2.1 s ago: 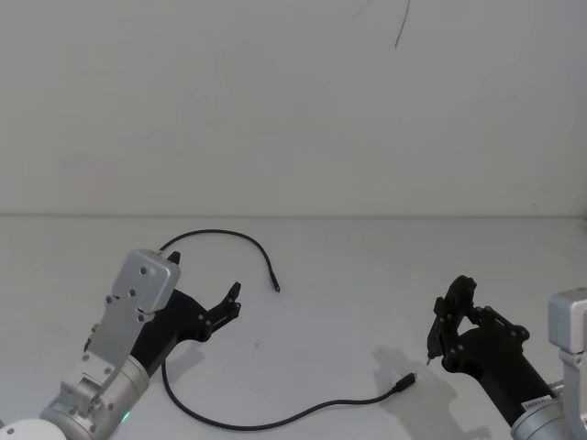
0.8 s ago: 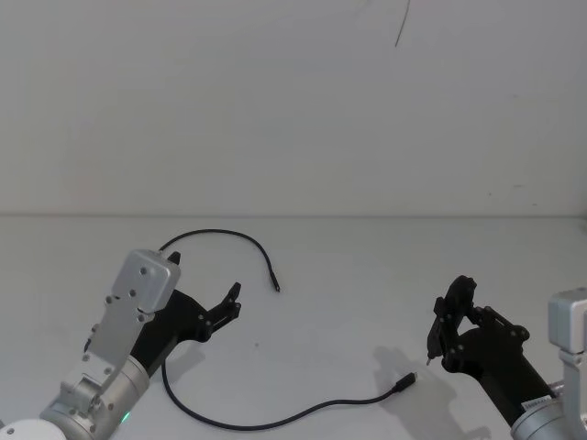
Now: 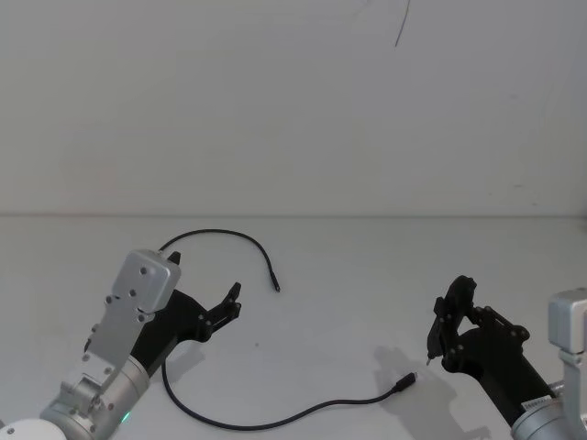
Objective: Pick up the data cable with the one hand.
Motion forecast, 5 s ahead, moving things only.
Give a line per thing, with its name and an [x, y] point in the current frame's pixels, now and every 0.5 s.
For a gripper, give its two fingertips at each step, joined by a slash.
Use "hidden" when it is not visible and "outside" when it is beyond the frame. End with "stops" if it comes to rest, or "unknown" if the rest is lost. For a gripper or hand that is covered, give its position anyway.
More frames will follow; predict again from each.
black data cable: [246, 341] [246, 341] [246, 341] [246, 341] [246, 341] [246, 341] [246, 341] [246, 341] [244, 339] [240, 334] [237, 331]
robot's left gripper: [181, 253]/[238, 285] [209, 260]/[262, 297] [255, 282]/[300, 327] [284, 311]/[323, 359] [295, 323]/[331, 372] [305, 334]/[338, 385] [307, 345]/[338, 396] [304, 352]/[334, 403] [306, 356]/[332, 400] [312, 368]/[324, 389] [314, 376]/[317, 380]

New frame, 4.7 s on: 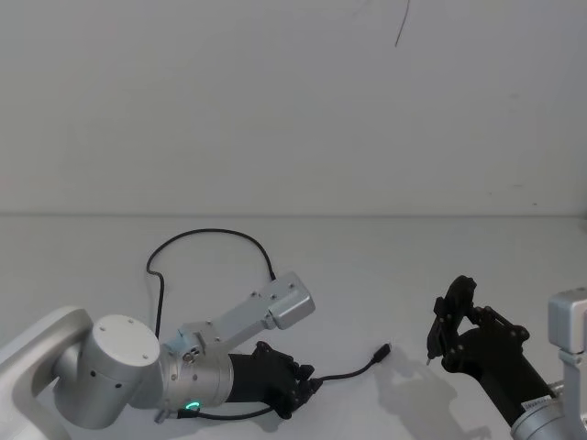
black data cable: [238, 332] [237, 330] [232, 328] [226, 328] [222, 329] stops
black voltage tester pen: [450, 316] [450, 316] [459, 309] [468, 301] [459, 299] [445, 307] [446, 306] [448, 303] [437, 303] [431, 303] [430, 304]
robot's left gripper: [314, 372]/[320, 384] [314, 376]/[316, 380] [309, 368]/[311, 372] [279, 369]/[280, 374] [264, 373]/[265, 378] [260, 374]/[261, 379] stops
robot's right gripper: [442, 304]/[459, 300] [442, 304]/[459, 300] [449, 295]/[465, 292] [465, 286]/[480, 285] [461, 281]/[474, 281] [446, 289]/[457, 292] [450, 290]/[461, 294] [451, 286]/[462, 290] [439, 285]/[449, 288] [434, 286]/[444, 288] [433, 287]/[443, 290]

